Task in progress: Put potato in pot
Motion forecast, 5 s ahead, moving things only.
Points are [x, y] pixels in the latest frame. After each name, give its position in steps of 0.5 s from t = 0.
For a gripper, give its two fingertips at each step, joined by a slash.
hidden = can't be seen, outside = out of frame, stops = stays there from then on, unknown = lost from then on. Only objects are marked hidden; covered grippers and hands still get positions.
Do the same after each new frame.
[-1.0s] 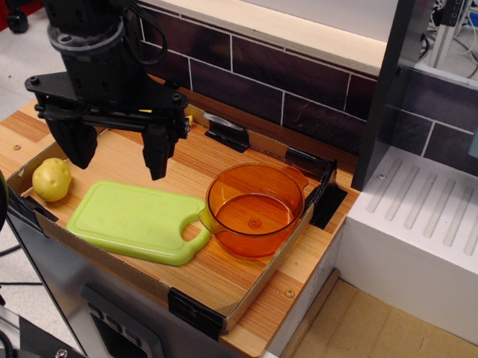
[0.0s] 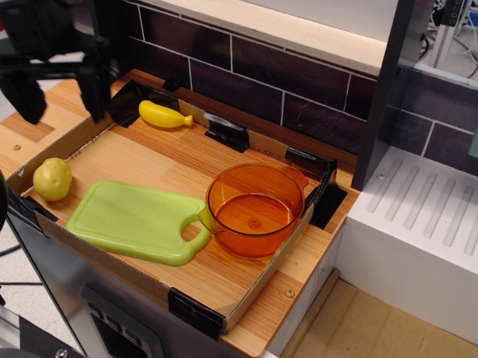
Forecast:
yellow toy potato: [52, 180] [53, 180] [52, 180] [55, 179] [62, 178] [60, 177] [51, 145] [139, 122] [221, 130] [254, 181] [267, 214]
black robot gripper: [34, 123]/[99, 121] [24, 143]/[84, 142] [23, 170]/[78, 173] [30, 178]/[83, 180] [36, 185]/[84, 187] [40, 188]/[80, 188] [31, 156]/[73, 153] [115, 138]/[165, 135] [194, 145]/[246, 145] [227, 189]/[280, 189] [217, 187]/[279, 188]

